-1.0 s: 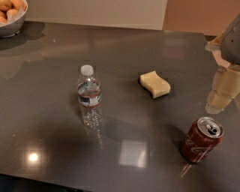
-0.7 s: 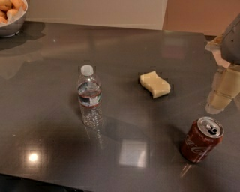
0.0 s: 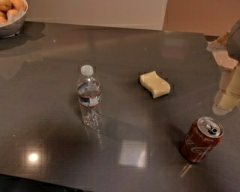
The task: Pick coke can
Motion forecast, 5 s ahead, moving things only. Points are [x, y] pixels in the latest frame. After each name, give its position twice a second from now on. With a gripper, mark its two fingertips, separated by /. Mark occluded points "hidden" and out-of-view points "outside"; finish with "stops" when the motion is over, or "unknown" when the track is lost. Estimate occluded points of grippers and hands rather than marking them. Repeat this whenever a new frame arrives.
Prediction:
red Coke can: [202, 140] [202, 140] [202, 140] [202, 140] [202, 140] [201, 139] [199, 136] [195, 132] [186, 125] [183, 113] [182, 98]
robot gripper: [208, 49]/[217, 113] [212, 58]/[229, 128] [210, 71]/[235, 145] [203, 82]/[233, 158] [195, 94]/[224, 163] [189, 104]/[212, 161] [188, 111]/[205, 152] [185, 112]/[196, 144] [175, 105]/[187, 137] [171, 91]/[181, 127] [171, 74]/[181, 111]

